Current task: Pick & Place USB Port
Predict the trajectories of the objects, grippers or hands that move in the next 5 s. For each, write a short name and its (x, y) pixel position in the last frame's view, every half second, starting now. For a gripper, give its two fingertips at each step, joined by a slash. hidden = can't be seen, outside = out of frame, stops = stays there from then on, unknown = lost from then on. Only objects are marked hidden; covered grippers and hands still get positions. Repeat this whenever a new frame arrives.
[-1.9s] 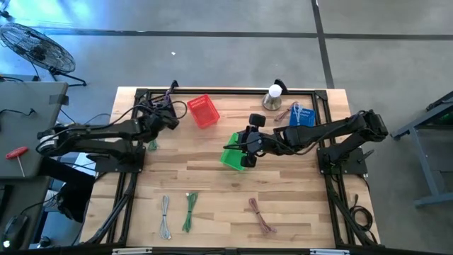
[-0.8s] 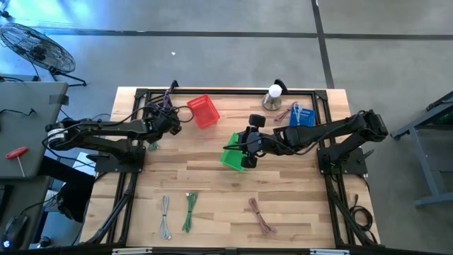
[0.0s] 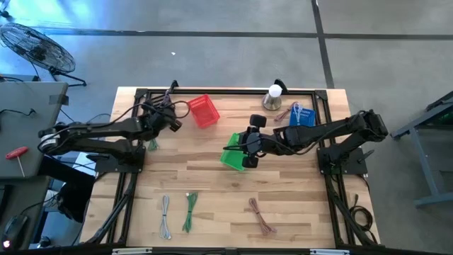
robot's left gripper: (167, 104)/(170, 107) (159, 111)/(162, 113) (158, 109)/(165, 114) (167, 112)/(174, 118) (165, 128)/(172, 133) (149, 135)/(158, 136) (147, 137)/(156, 138) (147, 136)/(156, 138) (150, 137)/(159, 138) (148, 140)/(156, 141) (152, 139)/(153, 140)
robot's right gripper: (238, 142)/(239, 135) (238, 142)/(240, 135) (238, 143)/(239, 136) (240, 144)/(241, 137) (240, 144)/(241, 137) (240, 147)/(241, 140) (242, 149)/(242, 142) stops

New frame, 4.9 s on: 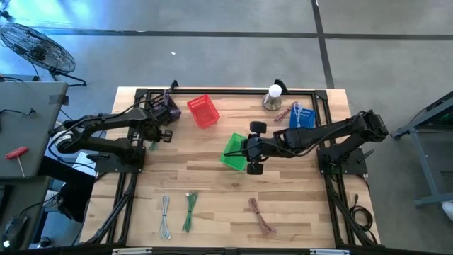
green bundled USB cable: (154, 137) (153, 135) (163, 139) (183, 144) (213, 152) (224, 161) (225, 163) (226, 164) (231, 164) (239, 158) (237, 149)
robot's left gripper: (153, 140)/(153, 140) (152, 138)/(153, 138) (157, 147)/(157, 147) (186, 143)/(186, 143) (207, 160)/(207, 160) (215, 169)/(215, 169) (215, 169)/(215, 169) (215, 169)/(215, 170) (215, 164)/(214, 171) (214, 159)/(213, 170) (212, 162)/(211, 173)
robot's right gripper: (242, 152)/(242, 145) (242, 152)/(242, 145) (242, 153)/(243, 146) (237, 157)/(237, 150) (228, 162)/(227, 155) (221, 170)/(218, 162) (219, 173)/(216, 166) (216, 174)/(216, 172) (225, 169)/(225, 168) (237, 165)/(237, 164) (233, 155)/(233, 155)

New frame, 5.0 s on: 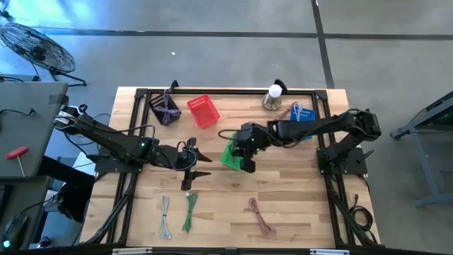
robot's right gripper: (233, 155)/(233, 155) (237, 154)/(237, 153) (236, 159)/(236, 151) (256, 133)/(256, 124) (273, 116)/(273, 108) (277, 122)/(277, 115) (280, 123)/(280, 117) (282, 123)/(281, 118) (281, 125)/(282, 120) (284, 130)/(284, 124) (292, 133)/(293, 127)

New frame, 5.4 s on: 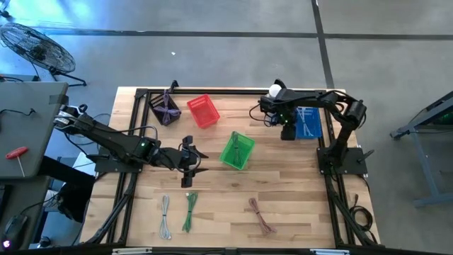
robot's right gripper: (294, 130)/(294, 124) (282, 126)/(281, 121) (280, 124)/(279, 119) (281, 129)/(280, 124) (283, 129)/(282, 126) (288, 130)/(288, 130) (288, 104)/(288, 104) (301, 92)/(302, 91) (300, 93)/(300, 93) (300, 89)/(300, 89) (297, 91)/(297, 91)

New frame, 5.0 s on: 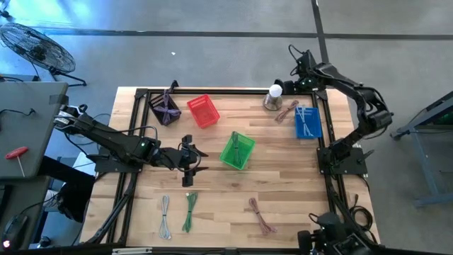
blue plastic basket: (308, 123) (308, 123) (308, 123) (308, 123) (308, 123) (308, 123) (308, 123) (309, 125) (310, 130) stops
light blue bundled USB cable: (304, 122) (304, 122) (304, 122) (304, 122) (304, 122) (304, 122) (304, 122) (305, 125) (306, 130) stops
robot's right gripper: (297, 91)/(297, 91) (295, 95)/(295, 95) (297, 98)/(297, 98) (300, 97)/(300, 97) (295, 95)/(295, 95) (302, 98)/(302, 98) (302, 99)/(302, 99) (302, 106)/(302, 106) (305, 113)/(305, 113) (298, 111)/(298, 111) (296, 109)/(297, 108)

